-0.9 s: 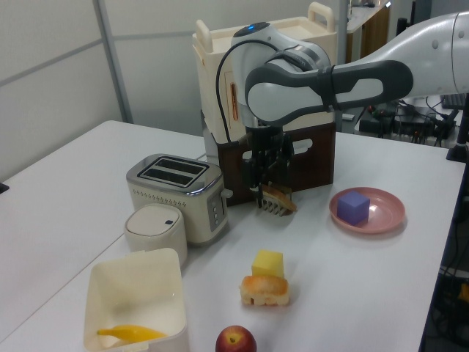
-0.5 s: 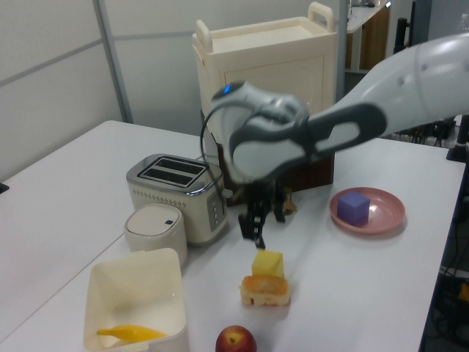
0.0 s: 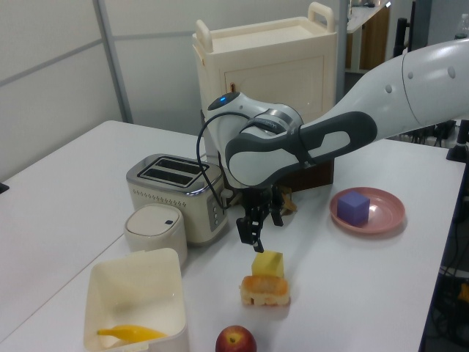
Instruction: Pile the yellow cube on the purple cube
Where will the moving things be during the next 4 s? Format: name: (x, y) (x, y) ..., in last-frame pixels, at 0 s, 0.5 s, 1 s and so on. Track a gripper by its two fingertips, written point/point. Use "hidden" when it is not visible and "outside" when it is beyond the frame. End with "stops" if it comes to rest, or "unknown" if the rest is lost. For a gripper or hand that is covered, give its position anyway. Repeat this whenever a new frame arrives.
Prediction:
yellow cube: (268, 267) (268, 267) (269, 266) (275, 233) (309, 195) (341, 178) (350, 186) stops
gripper: (278, 226)/(260, 250) (280, 234)/(264, 259) (277, 251)/(263, 275) (273, 232)/(263, 246) (315, 176)/(306, 186) (346, 168)/(339, 177) (356, 168)/(348, 177) (358, 165)/(348, 178) (329, 153)/(315, 169)

